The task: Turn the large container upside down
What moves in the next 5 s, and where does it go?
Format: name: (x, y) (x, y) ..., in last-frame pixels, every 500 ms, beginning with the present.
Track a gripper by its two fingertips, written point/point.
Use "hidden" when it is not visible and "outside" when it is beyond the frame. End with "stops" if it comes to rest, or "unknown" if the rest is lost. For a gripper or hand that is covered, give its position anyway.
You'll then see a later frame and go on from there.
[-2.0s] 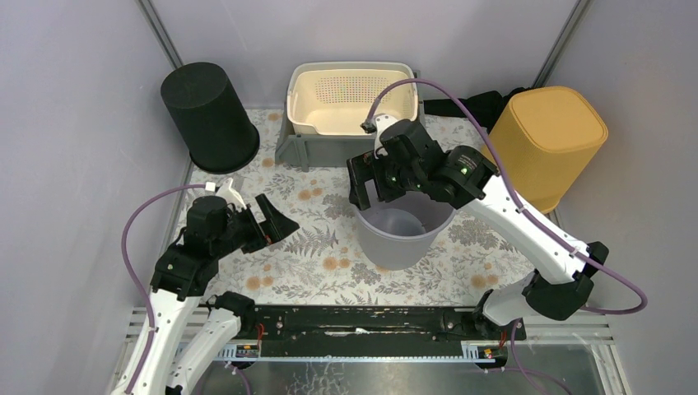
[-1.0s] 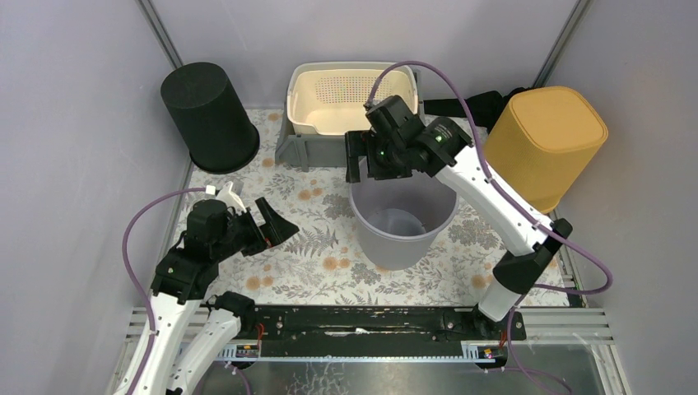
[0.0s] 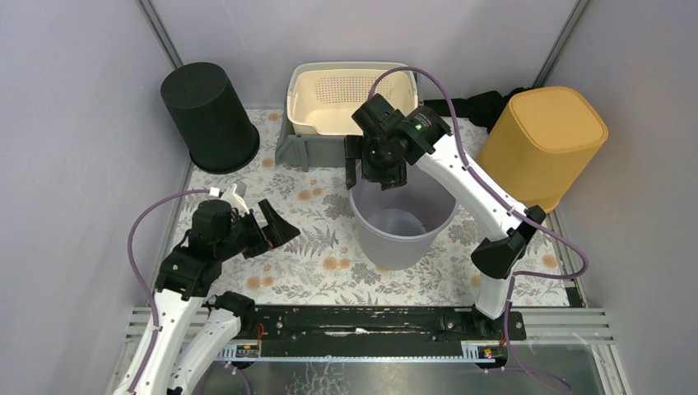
grey round bucket: (401, 215) (401, 215) (408, 213) (393, 209) (353, 198) (333, 191) (322, 200) (321, 205) (318, 206) (311, 202) (302, 199)
robot's left gripper: (275, 240)/(299, 231) (276, 247)/(301, 239) (278, 252)/(303, 245) (279, 254)/(303, 248) (273, 238)/(298, 232) (259, 223)/(283, 215) (259, 227)/(283, 218) (262, 224)/(286, 215) (263, 220)/(286, 211) (267, 214)/(288, 207) (272, 208)/(290, 205)
robot's right gripper: (349, 187)/(381, 187) (347, 209)/(372, 208) (351, 213)/(361, 213) (354, 201)/(356, 201) (337, 177)/(338, 177) (334, 173)/(335, 174) (337, 179)/(337, 179) (342, 187)/(342, 188) (343, 185)/(343, 186) (339, 180)/(339, 181) (333, 178)/(333, 179)

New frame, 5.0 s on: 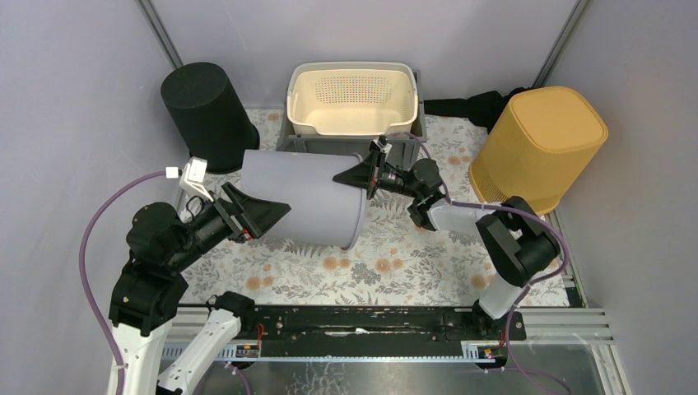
grey round bucket: (303, 199) (285, 198) (259, 194) (250, 196) (255, 196) (262, 197) (268, 200) (271, 204) stops
robot's right gripper: (334, 178)/(333, 179) (317, 184)/(316, 185) (289, 177)/(288, 177) (283, 187)/(282, 191) (299, 200)/(298, 207) (312, 206)/(312, 216) (318, 218)/(320, 230) (321, 228)/(326, 238) (318, 232)/(326, 242) (319, 236)/(329, 246) (321, 238)/(338, 247)

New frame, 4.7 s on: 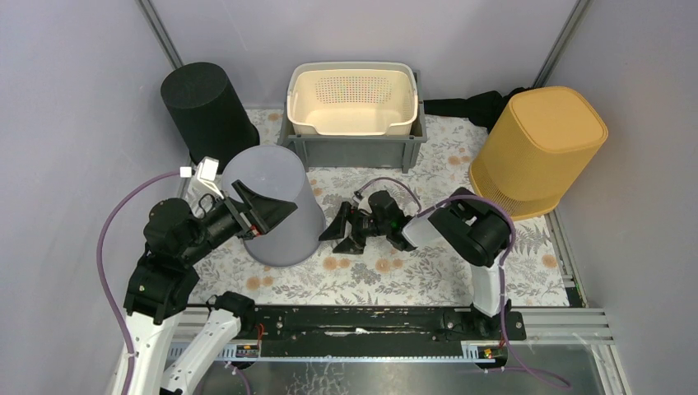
grey round bucket: (272, 205) (272, 205) (271, 205) (257, 199) (235, 189) (232, 188) (232, 188) (225, 182) (213, 178) (200, 177) (189, 176)
robot's left gripper: (279, 209)/(297, 204) (281, 208)/(298, 203) (281, 208)/(299, 202) (281, 208)/(299, 201) (281, 218)/(301, 208) (280, 227)/(301, 214) (267, 223)/(293, 209) (261, 208)/(286, 191) (243, 203)/(266, 183) (223, 197)/(244, 175) (221, 203)/(242, 180)
robot's right gripper: (320, 238)/(333, 249) (321, 234)/(339, 241) (318, 223)/(331, 227) (300, 219)/(310, 226) (270, 199)/(279, 208) (320, 197)/(328, 210) (328, 198)/(337, 209) (336, 204)/(346, 213) (339, 207)/(349, 216) (341, 209)/(351, 218) (342, 211)/(353, 221)

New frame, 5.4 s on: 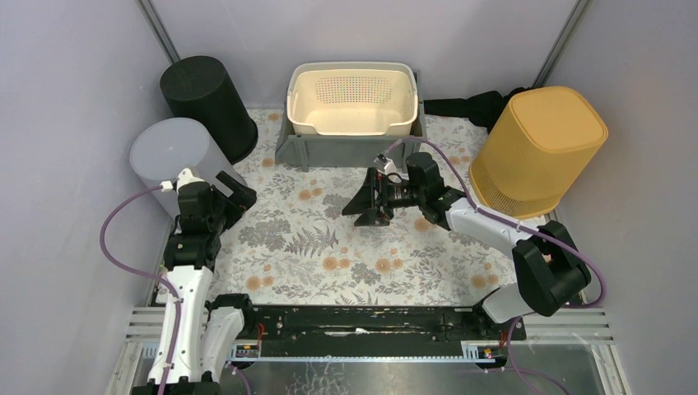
robot's left gripper: (231, 211)/(252, 190) (239, 224)/(261, 204) (243, 234)/(265, 215) (253, 237)/(275, 221) (260, 244)/(281, 227) (259, 241)/(281, 225) (256, 214)/(278, 197) (257, 165)/(278, 148) (270, 117)/(295, 104) (267, 115)/(290, 106) (275, 118)/(286, 114)
robot's right gripper: (343, 212)/(354, 222) (353, 221)/(363, 228) (361, 238)/(372, 246) (356, 232)/(371, 240) (337, 206)/(353, 217) (339, 203)/(353, 213) (331, 157)/(346, 164) (361, 97)/(379, 105) (403, 102)/(424, 106) (410, 107)/(426, 109) (412, 110)/(417, 111)

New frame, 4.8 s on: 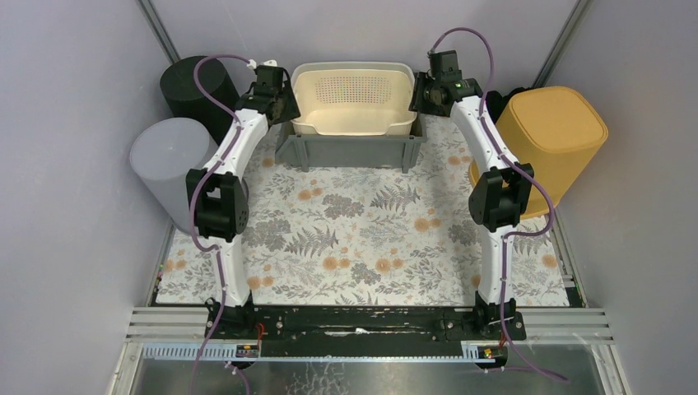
cream perforated basket: (352, 107) (352, 107) (351, 105) (350, 95) (349, 76) (347, 71) (346, 85) (342, 133) (342, 176) (345, 207) (350, 213)
robot's left gripper: (272, 117)/(287, 112) (283, 114)/(284, 113) (284, 109)/(285, 109) (280, 100)/(281, 99) (275, 83)/(276, 82) (272, 80)/(273, 79) (267, 101)/(268, 101) (263, 150)/(264, 149) (270, 195)/(271, 194) (277, 220)/(278, 220) (280, 231)/(292, 225)
robot's right gripper: (410, 109)/(421, 111) (413, 110)/(413, 110) (413, 111)/(413, 111) (413, 101)/(413, 101) (419, 81)/(419, 81) (423, 73)/(423, 73) (426, 94)/(426, 94) (421, 145)/(421, 145) (419, 182)/(419, 182) (417, 212)/(417, 212) (410, 228)/(427, 230)

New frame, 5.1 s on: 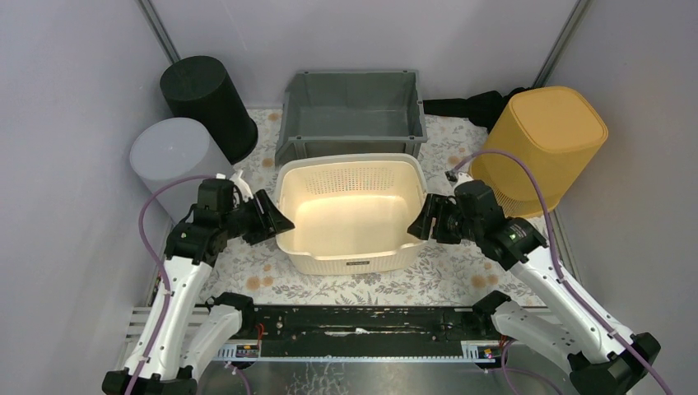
robot's left gripper: (281, 231)/(294, 224) (280, 222)/(298, 214) (278, 232)/(299, 224) (275, 224)/(300, 214) (268, 207)/(290, 195) (281, 205)/(299, 194) (286, 202)/(302, 191) (286, 199)/(302, 188) (274, 200)/(294, 188) (282, 204)/(300, 191) (290, 194)/(304, 182)
robot's right gripper: (409, 229)/(428, 232) (401, 218)/(426, 221) (400, 225)/(430, 227) (415, 199)/(439, 207) (410, 181)/(423, 194) (408, 180)/(418, 195) (407, 180)/(414, 194) stops

